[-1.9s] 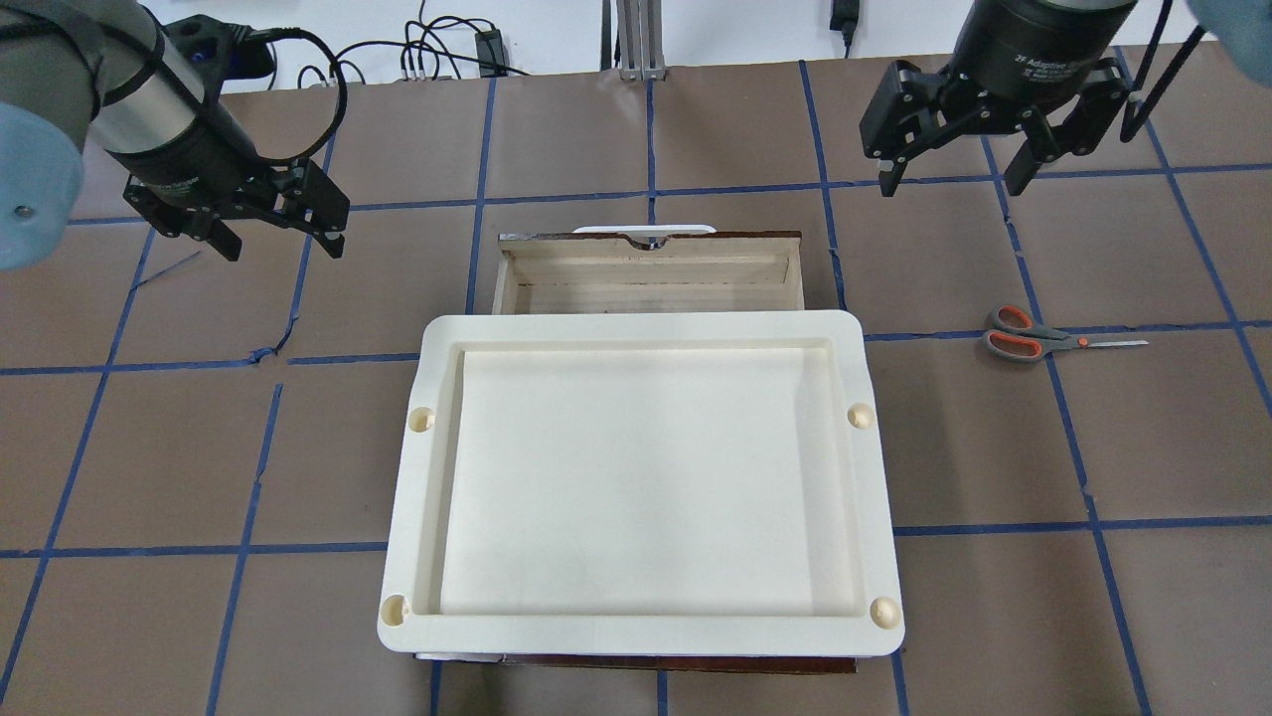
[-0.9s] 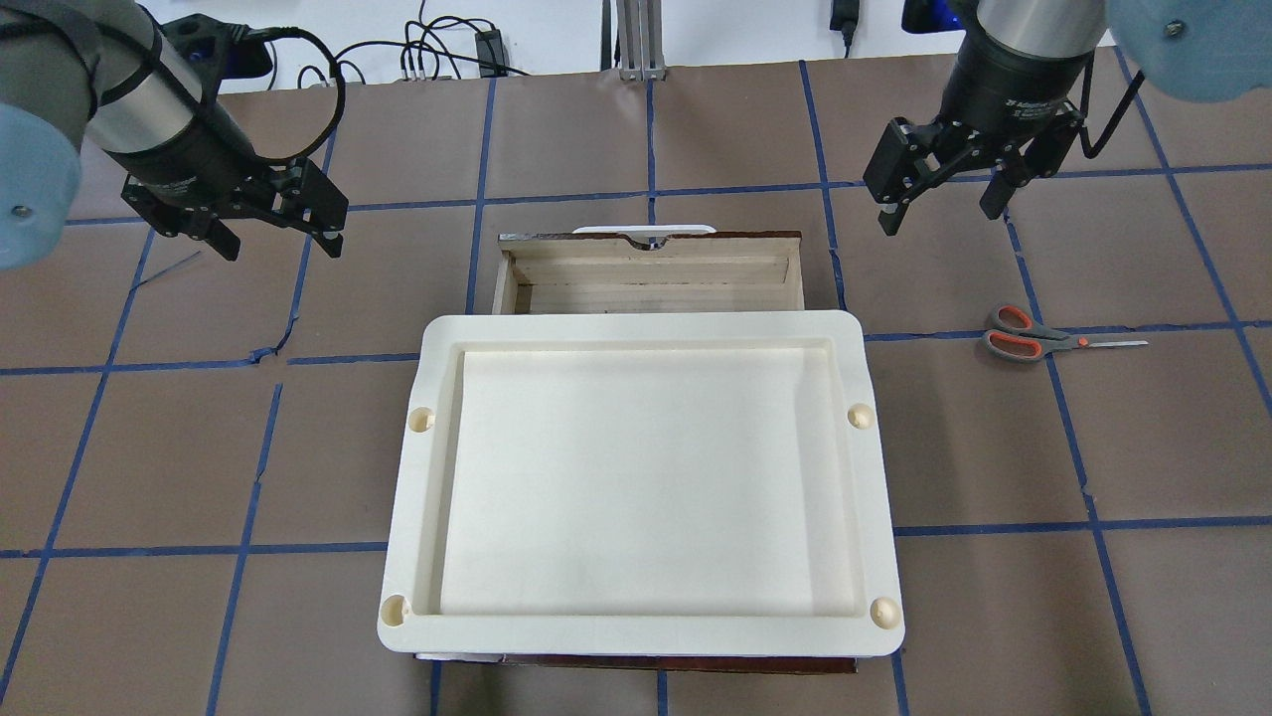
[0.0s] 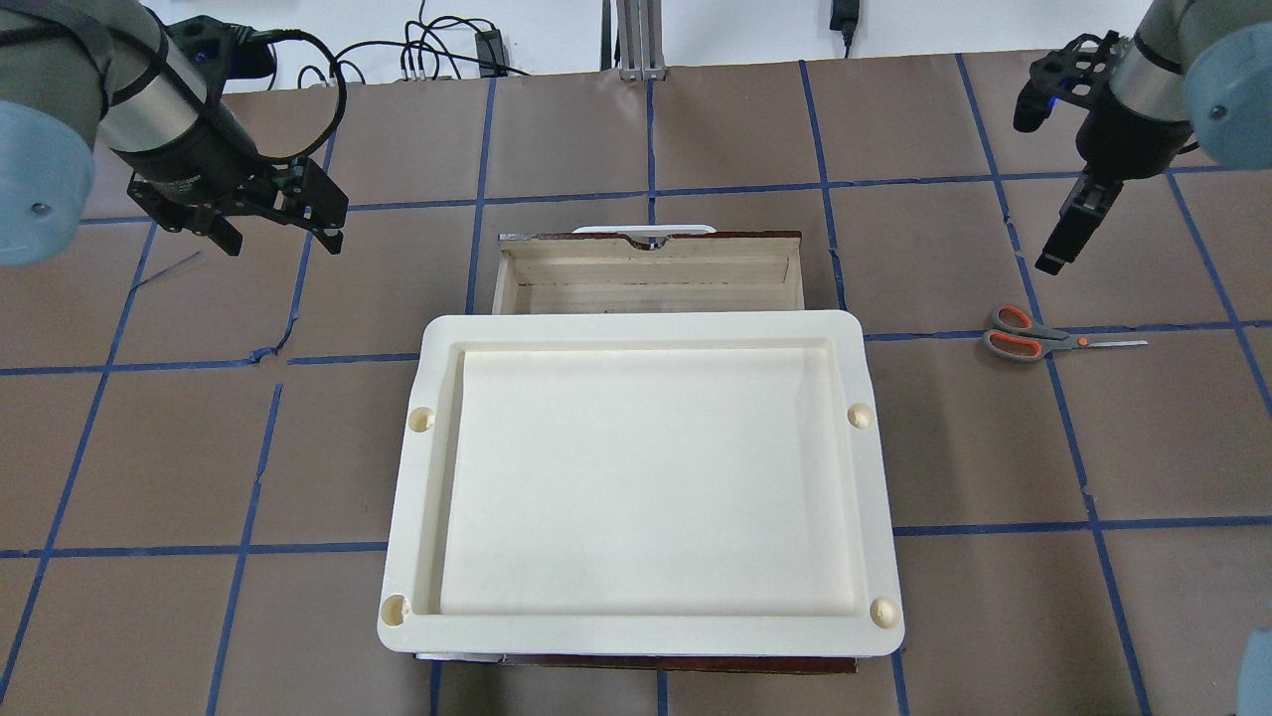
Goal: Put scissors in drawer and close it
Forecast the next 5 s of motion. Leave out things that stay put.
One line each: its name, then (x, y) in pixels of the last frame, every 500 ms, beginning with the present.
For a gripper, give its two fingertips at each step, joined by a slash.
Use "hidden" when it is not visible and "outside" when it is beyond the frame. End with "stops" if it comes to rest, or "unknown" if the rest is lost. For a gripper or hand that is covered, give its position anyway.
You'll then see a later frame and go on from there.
orange and grey scissors: (1053, 338) (1053, 338) (1053, 338) (1053, 338) (1055, 335) (1061, 323) (990, 295) (862, 254) (734, 213) (683, 225) (662, 259)
robot's right gripper: (1049, 265)/(1080, 211) (1080, 327)/(1078, 262) (1073, 355)/(1056, 290) (1074, 362)/(1053, 301) (1069, 356)/(1054, 314) (1066, 339)/(1059, 318) (1046, 270)/(1042, 247) (927, 197)/(927, 170) (768, 196)/(773, 168) (667, 277)/(669, 251) (660, 296)/(660, 272)

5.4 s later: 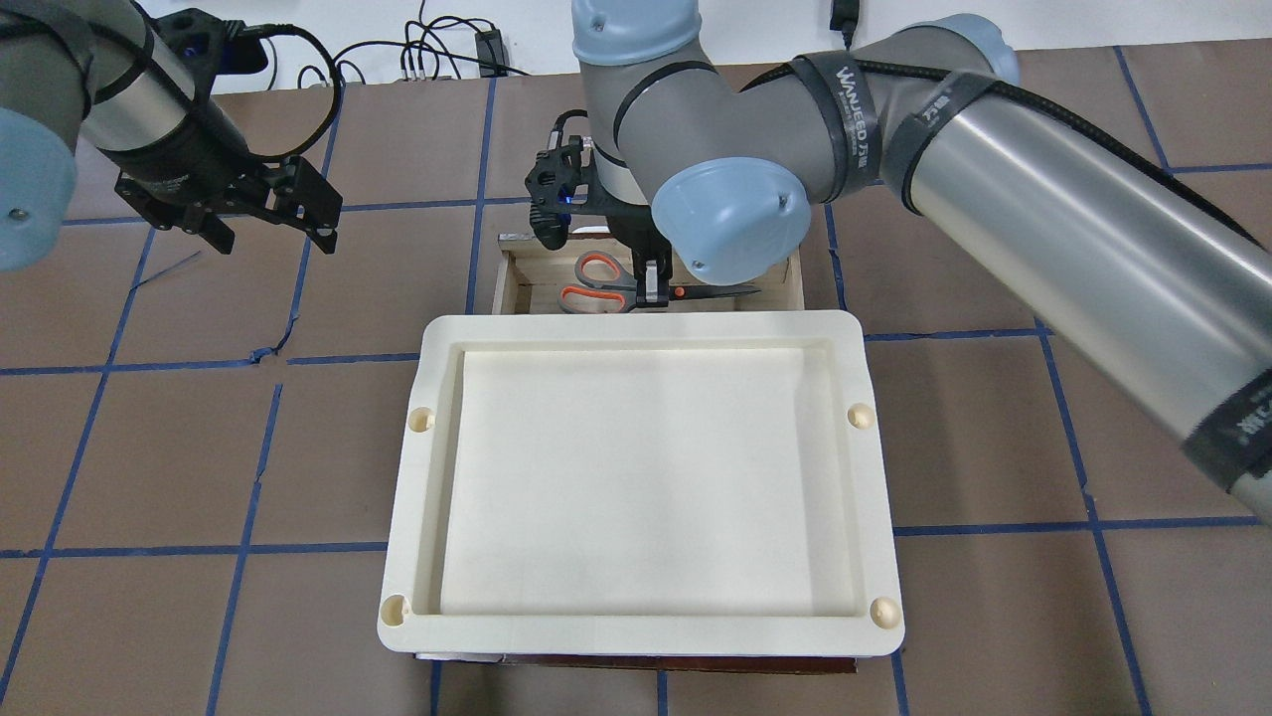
orange and grey scissors: (644, 288) (650, 309) stops
robot's left gripper: (234, 245)/(329, 243) (234, 245)/(329, 243) (235, 245)/(329, 243) (234, 245)/(329, 243) (237, 249)/(331, 247) (238, 249)/(331, 248) (238, 249)/(332, 248) (233, 238)/(327, 237) (228, 221)/(322, 220) (268, 160)/(355, 154) (393, 159)/(468, 148)
robot's right gripper: (659, 306)/(659, 282) (661, 325)/(666, 285) (673, 272)/(684, 213) (805, 211)/(849, 154) (922, 210)/(1000, 166) (958, 219)/(1064, 197) (906, 182)/(1019, 174) (865, 187)/(977, 183) (873, 192)/(984, 189) stops

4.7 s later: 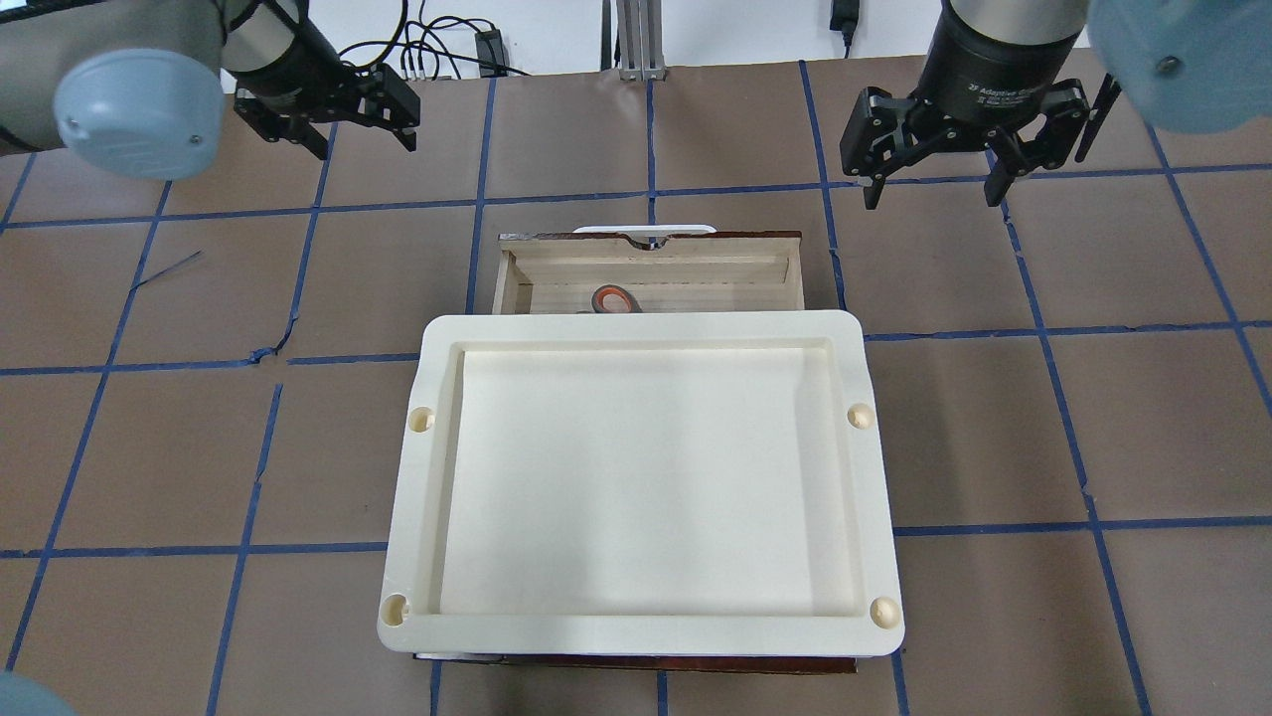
orange and grey scissors: (654, 318) (654, 318) (654, 318) (654, 318) (654, 318) (647, 324) (642, 331) (640, 340) hidden hidden hidden
wooden drawer with white handle: (650, 302) (650, 302) (650, 302) (650, 302) (650, 302) (644, 307) (638, 313) (637, 322) (637, 334) (637, 348) (638, 362)
robot's left gripper: (326, 150)/(407, 141) (422, 174)/(495, 164) (442, 209)/(513, 195) (449, 231)/(520, 216) (449, 240)/(521, 225) (446, 251)/(519, 236) (444, 268)/(518, 252) (444, 279)/(518, 263) (451, 297)/(526, 280) (452, 311)/(527, 293) (450, 331)/(526, 313)

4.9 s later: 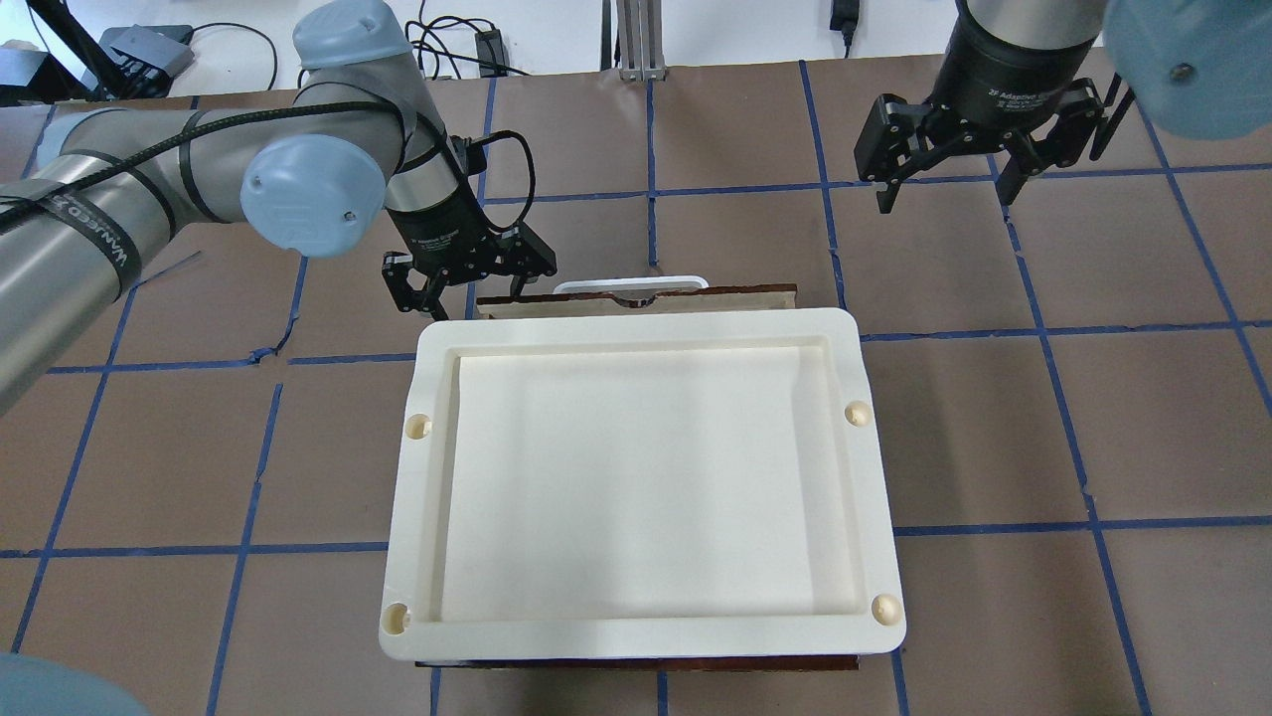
wooden drawer with white handle: (638, 358) (638, 372) (638, 386) hidden hidden hidden hidden hidden hidden hidden hidden
robot's left gripper: (450, 325)/(526, 307) (450, 347)/(527, 329) (449, 365)/(527, 345) (448, 382)/(527, 361) (449, 396)/(529, 376) (452, 373)/(531, 353) (452, 296)/(528, 279) (422, 214)/(499, 200) (315, 212)/(403, 207) (300, 222)/(390, 218) (295, 225)/(386, 222)

